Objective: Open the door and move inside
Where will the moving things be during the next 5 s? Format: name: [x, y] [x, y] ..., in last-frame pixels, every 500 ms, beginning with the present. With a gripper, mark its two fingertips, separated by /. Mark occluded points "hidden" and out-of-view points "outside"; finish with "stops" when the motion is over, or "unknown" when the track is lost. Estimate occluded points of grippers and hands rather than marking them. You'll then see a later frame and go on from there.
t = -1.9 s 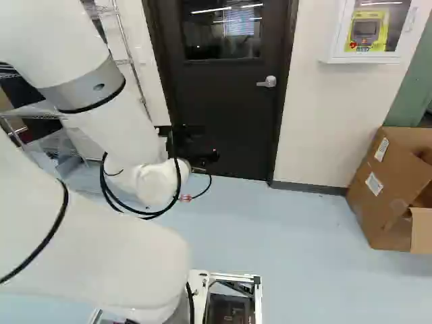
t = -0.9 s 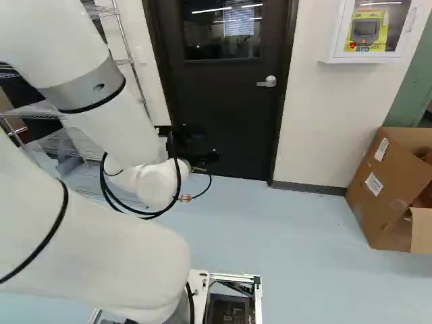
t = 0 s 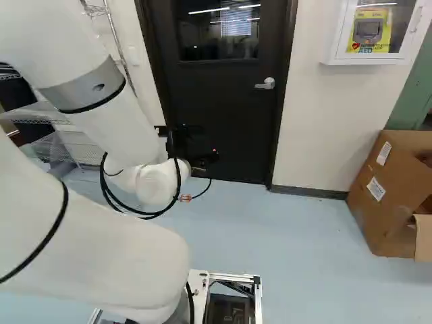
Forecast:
dark door with window and silver lever handle: [219, 83] [193, 86] [171, 90] [166, 92] [164, 95] [145, 99] [144, 102] stops
black robot gripper: [215, 153]/[218, 155] [215, 153]/[218, 155] [215, 153]/[218, 155] [215, 153]/[218, 155] [215, 153]/[218, 155] [215, 153]/[218, 155] [215, 153]/[218, 155] [215, 152]/[218, 154] [215, 146]/[218, 148] [216, 137]/[219, 139] [217, 128]/[220, 130]

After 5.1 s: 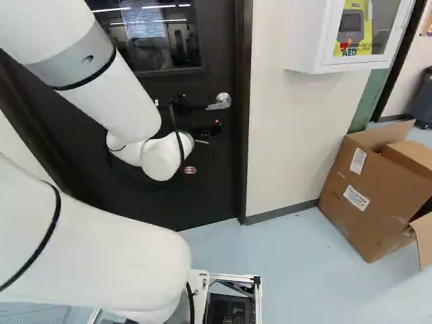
black robot gripper: [217, 126]/[220, 128] [219, 114]/[222, 116] [219, 100]/[222, 102] [217, 95]/[220, 97] [214, 93]/[217, 95] [212, 96]/[216, 98] [211, 102]/[214, 104] [210, 109]/[214, 111] [210, 116]/[213, 118] [210, 124]/[214, 126] [211, 130]/[214, 132]

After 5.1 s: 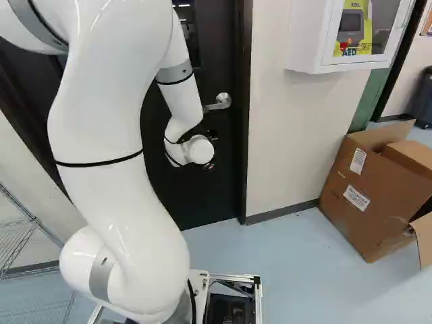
black robot gripper: [211, 132]/[215, 134] [212, 132]/[215, 134] [212, 133]/[215, 135] [213, 132]/[217, 134] [214, 126]/[217, 128] [213, 118]/[216, 120] [212, 111]/[215, 113] [212, 102]/[216, 104] [214, 94]/[217, 96] stops

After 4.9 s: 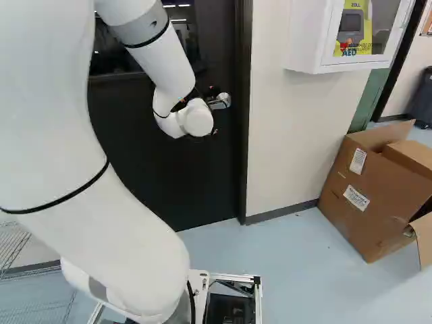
black robot gripper: [215, 91]/[218, 93] [215, 97]/[219, 99] [216, 105]/[219, 107] [216, 111]/[219, 113] [217, 116]/[220, 118] [218, 119]/[221, 121] [219, 123]/[222, 125] [216, 121]/[220, 123] [214, 119]/[218, 121] [212, 117]/[215, 119] [209, 115]/[212, 117]

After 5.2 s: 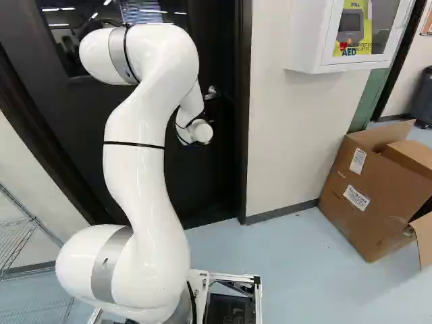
black robot gripper: [208, 114]/[211, 116] [205, 113]/[209, 115] [204, 112]/[208, 114] [204, 113]/[207, 115] [204, 114]/[207, 116] [205, 117]/[208, 119] [206, 121]/[210, 123] [209, 125]/[212, 127] [212, 130]/[215, 132] [214, 136]/[217, 138] [214, 137]/[217, 139]

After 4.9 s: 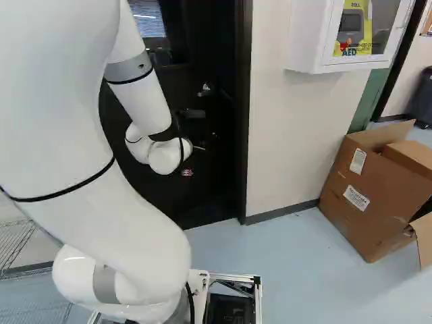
dark door with window and silver lever handle: [138, 97] [138, 97] [136, 99] [135, 100] [133, 102] [125, 104] [121, 106] [122, 109] stops

